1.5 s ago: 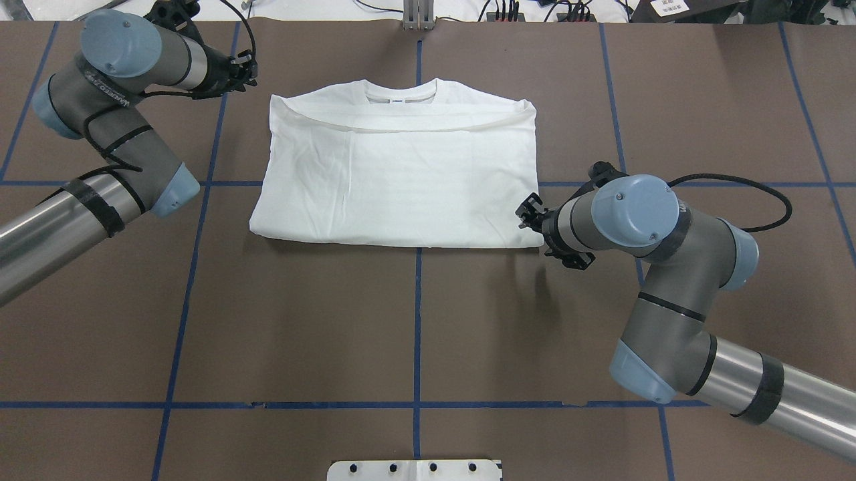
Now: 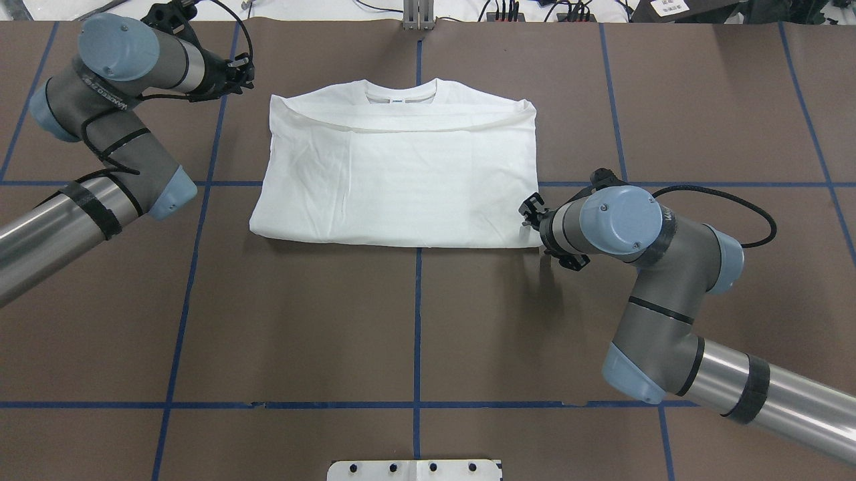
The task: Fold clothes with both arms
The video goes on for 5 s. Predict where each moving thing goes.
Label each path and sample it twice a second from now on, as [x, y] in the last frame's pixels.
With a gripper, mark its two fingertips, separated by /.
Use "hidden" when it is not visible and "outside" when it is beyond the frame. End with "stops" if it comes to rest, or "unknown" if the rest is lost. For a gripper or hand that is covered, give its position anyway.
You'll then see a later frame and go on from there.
white T-shirt: [399, 168] [417, 200] [435, 231] [453, 263] [481, 325] [484, 331] [484, 331] [484, 331] [483, 327] [450, 288] [424, 253]
robot's left gripper: [241, 90]/[252, 85] [243, 89]/[254, 83] [250, 83]/[260, 78] [266, 110]/[276, 103] [290, 182]/[305, 169] [307, 266]/[332, 245] [303, 310]/[330, 290] [308, 317]/[331, 300] [315, 295]/[317, 293] [312, 207]/[313, 206] [316, 123]/[317, 122]
robot's right gripper: [528, 223]/[548, 249] [533, 240]/[534, 241] [532, 268]/[533, 269] [548, 399]/[549, 400] outside [550, 476]/outside [528, 370]/[576, 413] [523, 335]/[569, 376] [522, 330]/[568, 370] [523, 326]/[568, 366] [521, 322]/[567, 363]

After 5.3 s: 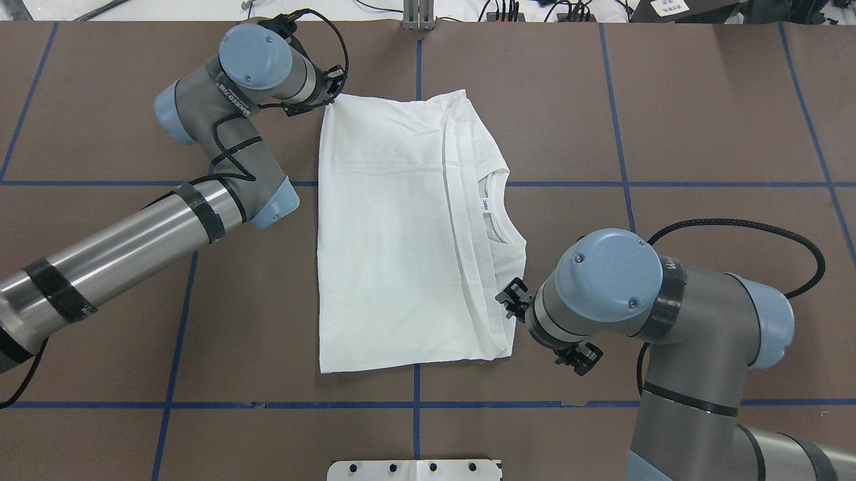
robot's left gripper: [329, 101]/[330, 101] [335, 90]/[336, 90] [308, 78]/[328, 71] [280, 90]/[309, 78] [276, 88]/[305, 76] [274, 86]/[304, 73] [268, 90]/[298, 76] stops
robot's right gripper: [514, 316]/[559, 357] [492, 298]/[534, 337] [468, 280]/[516, 303] [460, 294]/[511, 295] [469, 304]/[518, 297] [523, 309]/[574, 297] [501, 301]/[553, 318] [470, 305]/[498, 350] [472, 314]/[493, 359] [476, 315]/[496, 358] [477, 324]/[491, 353]

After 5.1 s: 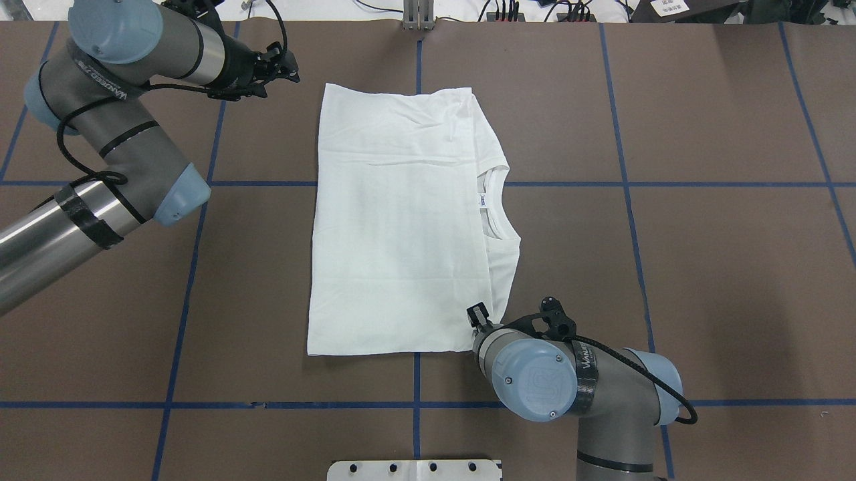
white T-shirt: [408, 223] [409, 224] [409, 224] [409, 224] [409, 224] [409, 224] [409, 224] [413, 231] [424, 268] [427, 257] [427, 237]
robot's left gripper: [267, 92]/[297, 78] [269, 95]/[298, 79] [294, 185]/[319, 165] [304, 304]/[329, 281] [303, 348]/[328, 325] [305, 357]/[327, 337] [318, 352]/[322, 348] [326, 350]/[327, 349] [334, 376]/[336, 374] [344, 355]/[345, 353] [346, 261]/[347, 260]
robot's right gripper: [479, 328]/[489, 349] [482, 336]/[483, 340] [482, 335]/[484, 339] [481, 335]/[483, 339] [482, 335]/[484, 339] [481, 335]/[483, 339] [479, 335]/[481, 339] [482, 339]/[484, 343] [498, 382]/[500, 387] [509, 345]/[511, 349] [501, 263]/[504, 268]

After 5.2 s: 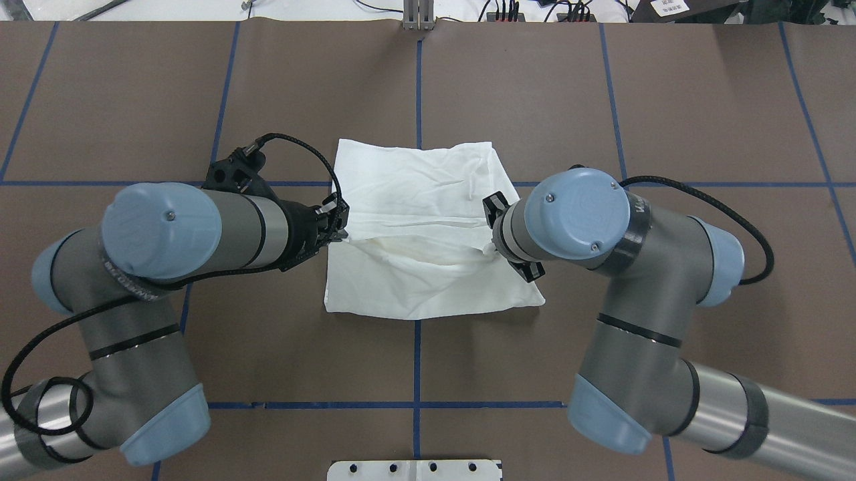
white T-shirt: [428, 232] [426, 223] [424, 213] [421, 197] [420, 184] stops
robot's left gripper: [342, 234]/[343, 233] [341, 189]/[342, 188] [336, 157]/[337, 156] [336, 140]/[338, 140] [337, 127]/[338, 126] [320, 105]/[329, 97] [304, 93]/[319, 81] [297, 105]/[312, 96] [346, 134]/[346, 133] [406, 157]/[406, 157] [417, 152]/[417, 152]
robot's right gripper: [499, 242]/[501, 246] [483, 200]/[485, 203] [478, 169]/[480, 173] [476, 151]/[478, 155] [475, 138]/[477, 141] [484, 107]/[498, 127] [496, 85]/[524, 121] [518, 91]/[552, 123] [547, 87]/[582, 118] [586, 84]/[624, 115] [590, 84]/[629, 116]

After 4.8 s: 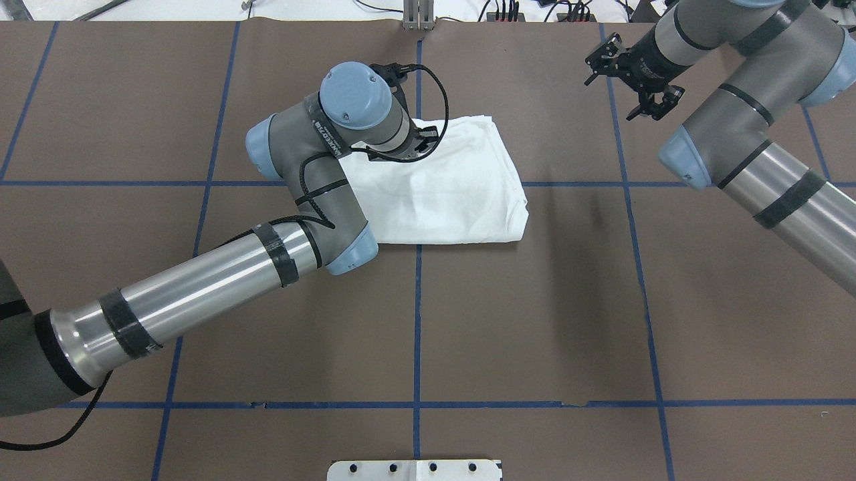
robot's left gripper: [415, 156]/[415, 156] [403, 135]/[403, 135] [380, 82]/[380, 82] [317, 56]/[317, 55] [193, 67]/[193, 67] [69, 110]/[90, 116] outside outside outside outside outside
robot's right gripper: [589, 84]/[628, 115] [594, 86]/[632, 118] [599, 88]/[637, 119] [632, 76]/[673, 104] [708, 89]/[755, 104] [786, 117]/[834, 122] [828, 152]/outside outside outside stops

